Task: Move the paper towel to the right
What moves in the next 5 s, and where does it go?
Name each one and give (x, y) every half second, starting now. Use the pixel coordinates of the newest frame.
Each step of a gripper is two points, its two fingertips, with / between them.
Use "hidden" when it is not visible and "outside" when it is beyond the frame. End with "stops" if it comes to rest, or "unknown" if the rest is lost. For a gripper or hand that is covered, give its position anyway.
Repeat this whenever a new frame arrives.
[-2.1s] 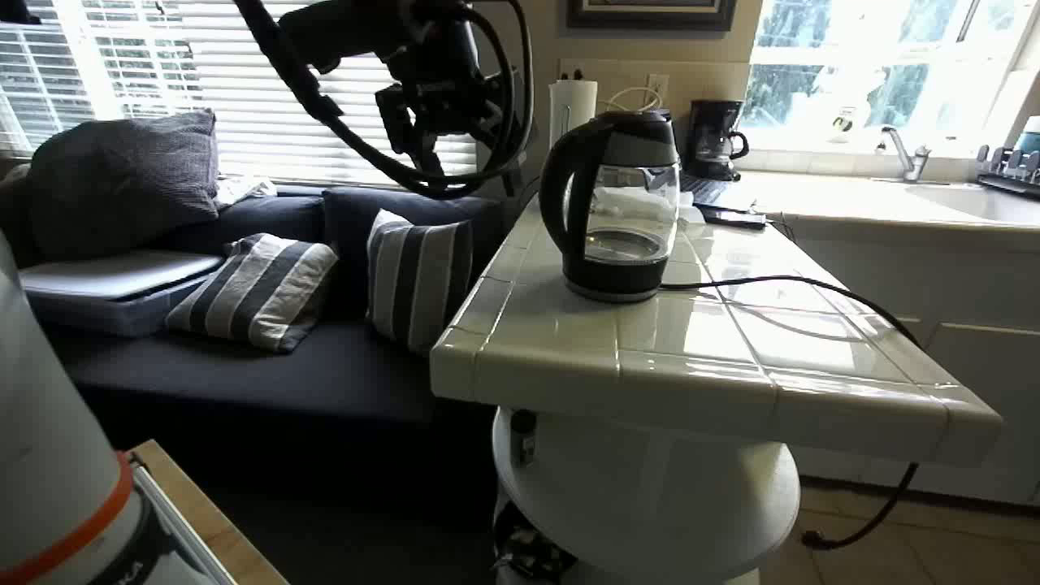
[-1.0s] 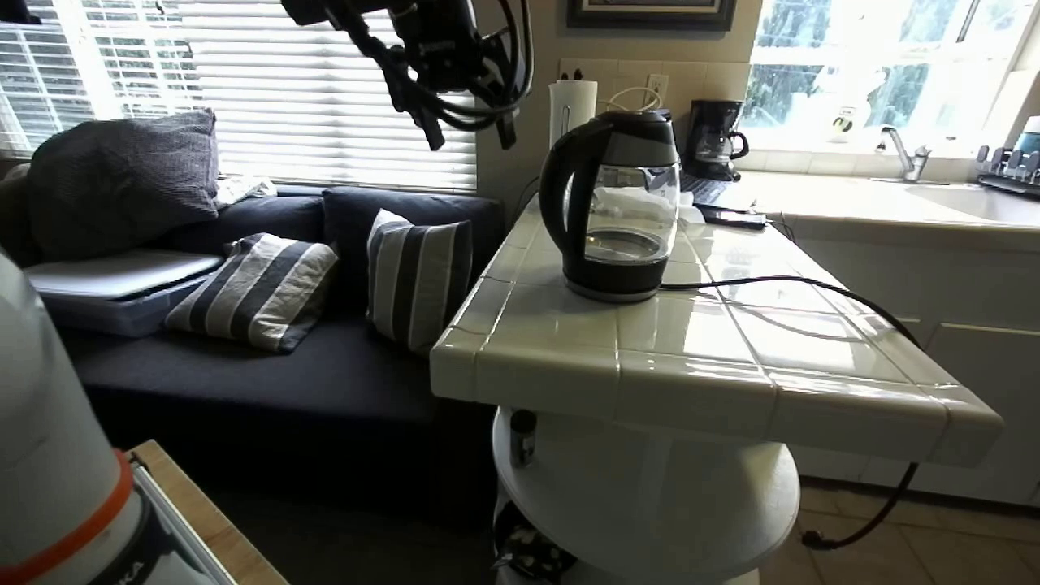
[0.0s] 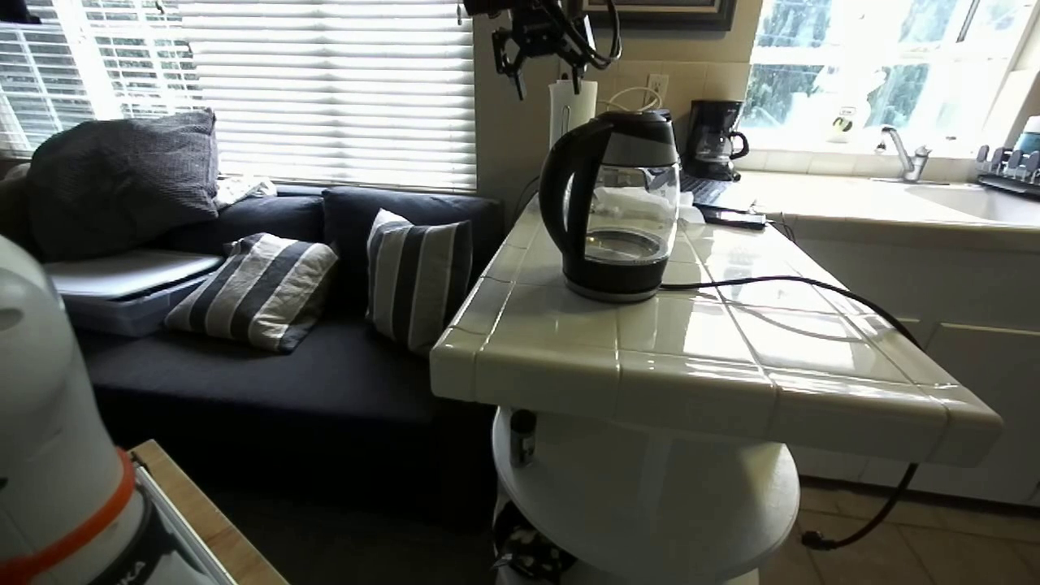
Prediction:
gripper: (577, 92)/(526, 99) (579, 109)/(536, 111) (581, 118)/(541, 117) (581, 115)/(542, 115) (583, 107)/(543, 107) (590, 107)/(552, 105) (578, 122)/(558, 120) (570, 126)/(558, 125) stops

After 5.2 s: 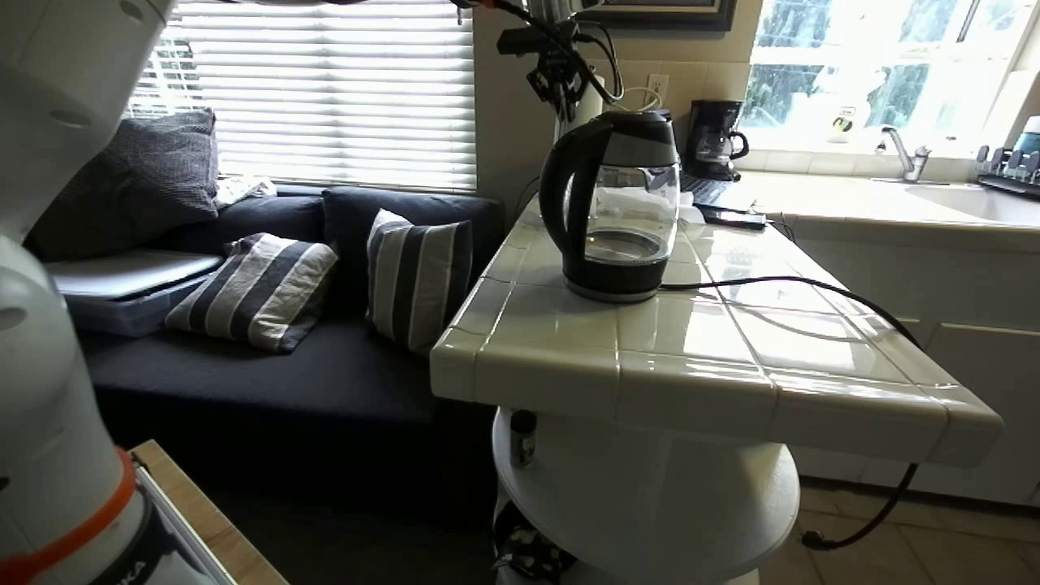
gripper: (573, 120)/(564, 120) (576, 124)/(568, 123) (562, 134)/(555, 133) (553, 136)/(548, 134) (552, 135)/(549, 133) (555, 135)/(553, 133) (549, 140)/(546, 137) (542, 140)/(535, 133) (517, 136)/(505, 125) (503, 99)/(475, 99) (527, 48)/(478, 58)

